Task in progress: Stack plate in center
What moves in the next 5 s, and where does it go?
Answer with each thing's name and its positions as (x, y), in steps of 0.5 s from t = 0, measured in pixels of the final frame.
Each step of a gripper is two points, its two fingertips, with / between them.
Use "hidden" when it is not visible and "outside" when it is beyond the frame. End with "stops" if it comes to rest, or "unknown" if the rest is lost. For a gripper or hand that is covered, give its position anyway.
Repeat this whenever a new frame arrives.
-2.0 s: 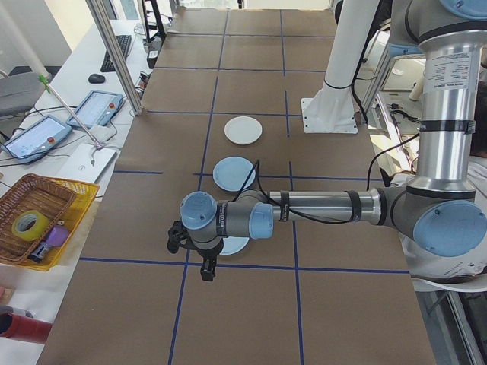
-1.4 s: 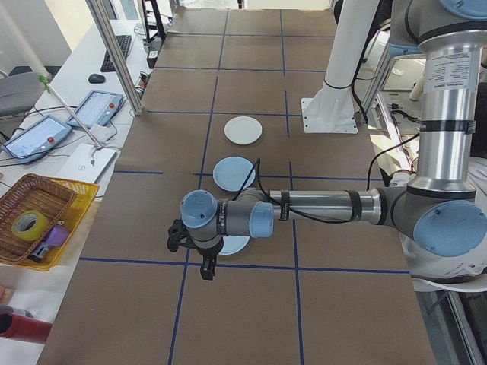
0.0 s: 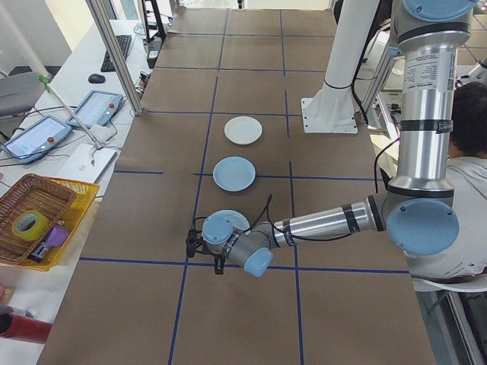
light blue plate: (228, 233) (229, 230) (230, 227) (232, 219) (233, 199) (234, 178) (234, 171) stops
robot gripper: (218, 274)/(220, 266) (222, 270)/(223, 263) (225, 266)/(226, 259) (228, 256)/(229, 250) (232, 232)/(233, 225) (235, 207)/(236, 201) (237, 195)/(238, 189) (239, 193)/(239, 186) (240, 175)/(241, 168) (245, 156)/(246, 149) (254, 143)/(254, 137)

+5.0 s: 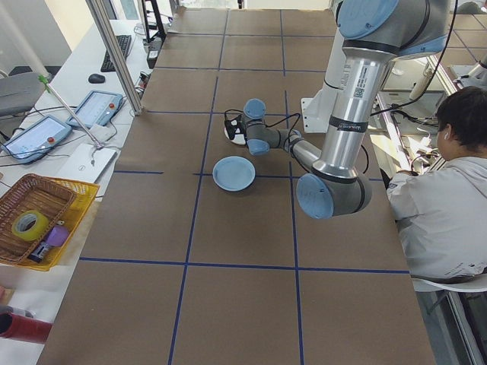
white plate: (243, 130) (243, 129) (244, 129) (243, 131) (241, 135) (239, 141) (236, 157) (234, 167) (234, 168) stops
robot gripper: (254, 142)/(255, 136) (255, 143)/(256, 137) (256, 143)/(257, 139) (254, 147)/(255, 143) (250, 154)/(251, 149) (246, 163)/(246, 157) (237, 182)/(238, 176) (232, 194)/(233, 188) (230, 198)/(231, 191) (228, 201)/(229, 194) (223, 213)/(224, 206)

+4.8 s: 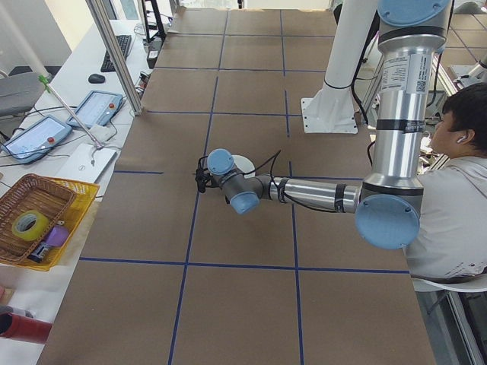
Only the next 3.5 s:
robot gripper: (228, 203)/(228, 196) (218, 224)/(219, 217) (208, 245)/(209, 237) (198, 265)/(199, 258) (199, 267)/(201, 260) (200, 269)/(202, 261) stops

